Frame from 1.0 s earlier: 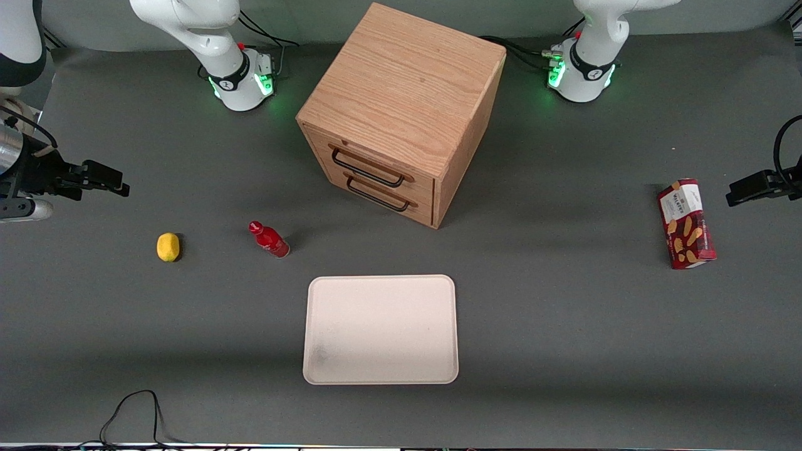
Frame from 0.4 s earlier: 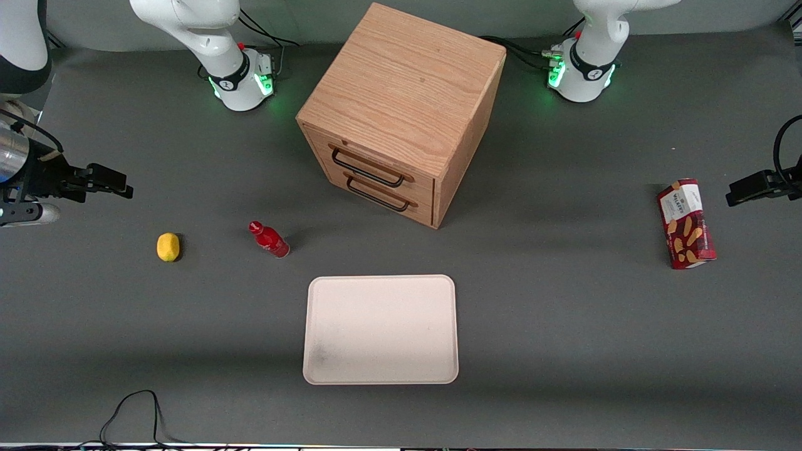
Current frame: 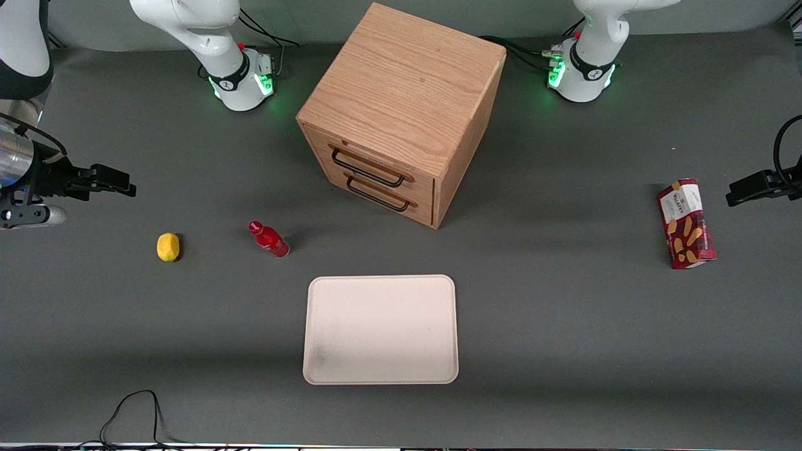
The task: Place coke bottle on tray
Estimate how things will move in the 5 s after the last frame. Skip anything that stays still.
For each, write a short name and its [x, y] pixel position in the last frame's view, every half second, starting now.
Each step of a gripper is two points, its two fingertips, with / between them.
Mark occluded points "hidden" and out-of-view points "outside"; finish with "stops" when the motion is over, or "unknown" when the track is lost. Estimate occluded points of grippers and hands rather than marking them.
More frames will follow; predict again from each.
gripper: [91, 196]/[134, 192] [124, 189]/[168, 186] [176, 164]/[223, 164] [198, 169]/[245, 169] [205, 186]/[250, 187] [212, 214]/[253, 213] [233, 230]/[270, 229] [242, 232]/[277, 231] [247, 232]/[276, 231] [256, 232]/[268, 232] [246, 232]/[259, 232]

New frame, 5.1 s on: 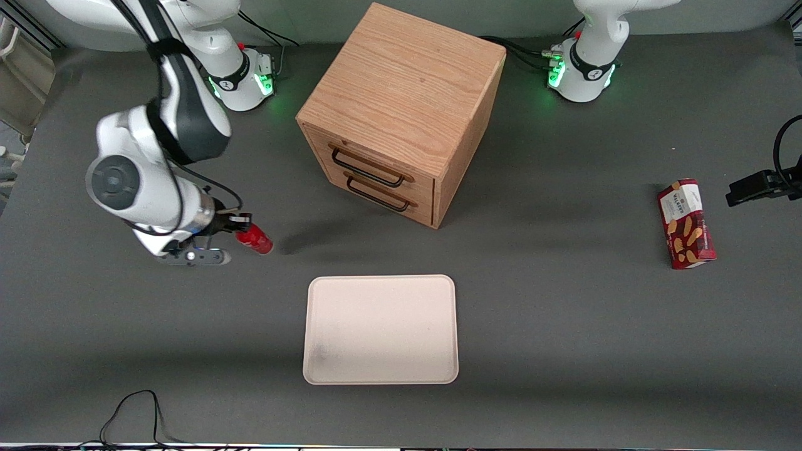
red coke bottle: [252, 237] [214, 223] [219, 254] [267, 313] [297, 346] [315, 348] stops
gripper: [233, 229]/[246, 229] [182, 208]/[197, 208] [191, 248]/[206, 249] [244, 307]/[257, 311] [283, 337]/[293, 343] [296, 336]/[307, 342] [294, 335]/[309, 344] [284, 329]/[315, 347] [283, 330]/[314, 348] [277, 313]/[310, 331] [233, 267]/[274, 279]

